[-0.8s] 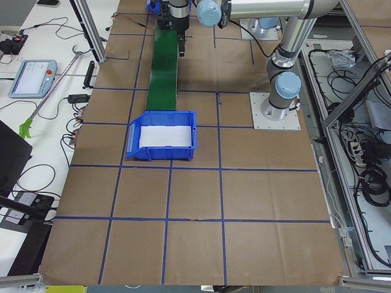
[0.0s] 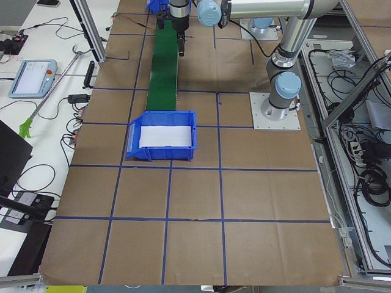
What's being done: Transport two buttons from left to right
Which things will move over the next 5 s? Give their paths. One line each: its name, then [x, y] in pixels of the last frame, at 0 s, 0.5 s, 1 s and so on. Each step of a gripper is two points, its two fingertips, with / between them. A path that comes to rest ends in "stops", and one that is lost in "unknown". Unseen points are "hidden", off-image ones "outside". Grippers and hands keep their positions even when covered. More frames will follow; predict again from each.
robot's right gripper: outside outside outside outside outside [164, 1]/outside outside outside outside outside outside

